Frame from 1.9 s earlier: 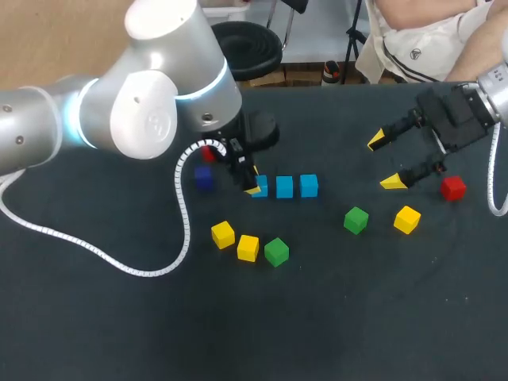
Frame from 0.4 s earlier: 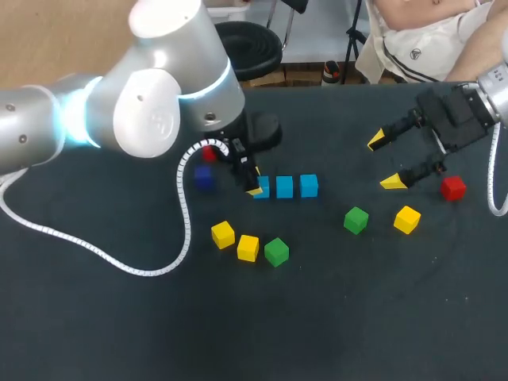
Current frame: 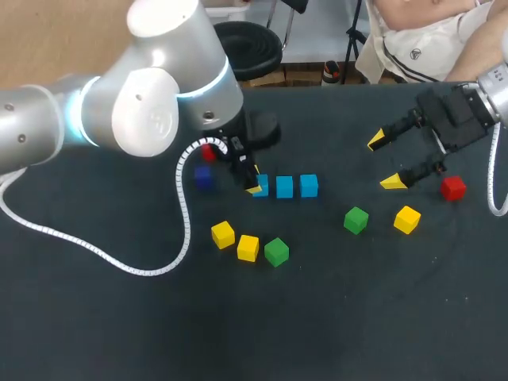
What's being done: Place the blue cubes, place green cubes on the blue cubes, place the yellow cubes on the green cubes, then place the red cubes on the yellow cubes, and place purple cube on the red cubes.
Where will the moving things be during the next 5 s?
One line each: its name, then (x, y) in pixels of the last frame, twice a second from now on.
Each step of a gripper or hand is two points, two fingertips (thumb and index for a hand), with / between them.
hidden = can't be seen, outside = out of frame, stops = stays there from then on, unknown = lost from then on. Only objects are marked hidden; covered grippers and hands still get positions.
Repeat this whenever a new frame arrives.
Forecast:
robot's left gripper: (255, 177)/(256, 189) (256, 180)/(257, 191) (256, 180)/(257, 191) (255, 166)/(260, 198) (246, 150)/(241, 182) (234, 148)/(230, 181) (223, 145)/(218, 178) (220, 147)/(214, 179) stops
robot's right gripper: (383, 184)/(371, 148) (383, 184)/(371, 148) (383, 184)/(371, 148) (383, 184)/(371, 148) (383, 184)/(371, 148) (383, 184)/(371, 148) (383, 184)/(371, 148) (383, 184)/(371, 148) (384, 191)/(365, 156) (386, 211)/(353, 179) (380, 236)/(351, 201)

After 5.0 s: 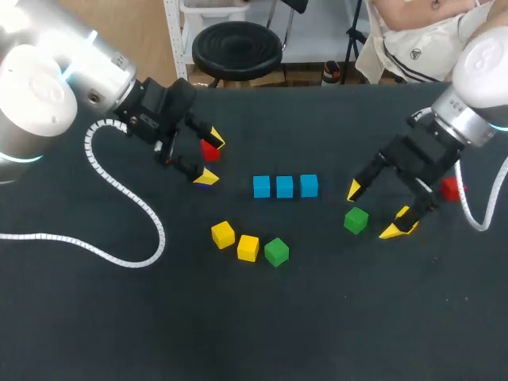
green cube: (356, 220) (356, 220) (352, 217) (343, 218) (341, 220) (342, 220) (342, 220) (342, 220) (342, 218) (343, 219) (342, 222)
red cube: (453, 188) (451, 187) (446, 186) stops
robot's right gripper: (380, 236)/(351, 201) (374, 229)/(345, 196) (362, 221)/(345, 202) (354, 215)/(354, 215) (362, 219)/(353, 205) (356, 233)/(354, 199) (349, 232)/(351, 197) (342, 234)/(345, 199) (341, 225)/(342, 208) (345, 226)/(341, 213) (344, 232)/(337, 208)

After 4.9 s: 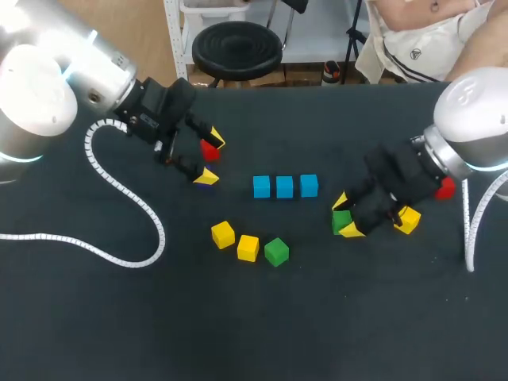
green cube: (342, 222) (342, 222) (341, 220) (339, 201) (328, 183) (324, 179) (316, 179) (309, 180) (303, 180) stops
robot's right gripper: (342, 232)/(337, 213) (347, 235)/(338, 201) (344, 223)/(340, 210) (344, 203)/(342, 190) (329, 184)/(326, 171) (327, 182)/(325, 168) (311, 187)/(309, 174) (306, 185)/(304, 173) (305, 182)/(304, 171) (305, 185)/(303, 173) (303, 178)/(301, 166)

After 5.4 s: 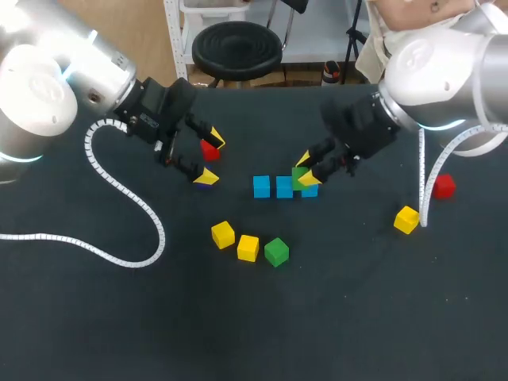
robot's right gripper: (302, 181)/(300, 170) (301, 176)/(300, 165) (300, 178)/(298, 167) (300, 177)/(299, 166) (301, 176)/(299, 165) (299, 177)/(298, 167) (303, 184)/(297, 153) (319, 186)/(313, 149) (337, 186)/(329, 148) (344, 188)/(335, 150) (344, 188)/(336, 150)

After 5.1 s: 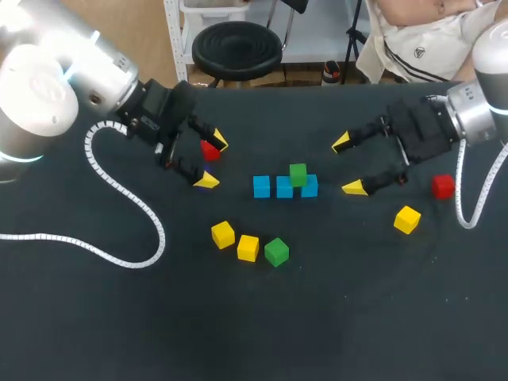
hand on the left: outside (452, 2)/(456, 7) (452, 2)/(467, 11) (451, 4)/(473, 16) (449, 7)/(471, 19) (447, 10)/(469, 23) stops
robot's left gripper: (223, 148)/(215, 182) (238, 177)/(224, 217) (264, 209)/(252, 255) (265, 207)/(254, 253) (293, 237)/(294, 286) (284, 223)/(296, 266) (274, 248)/(288, 293) (277, 230)/(293, 272) (268, 232)/(284, 269) (270, 239)/(286, 277) (281, 251)/(286, 265)

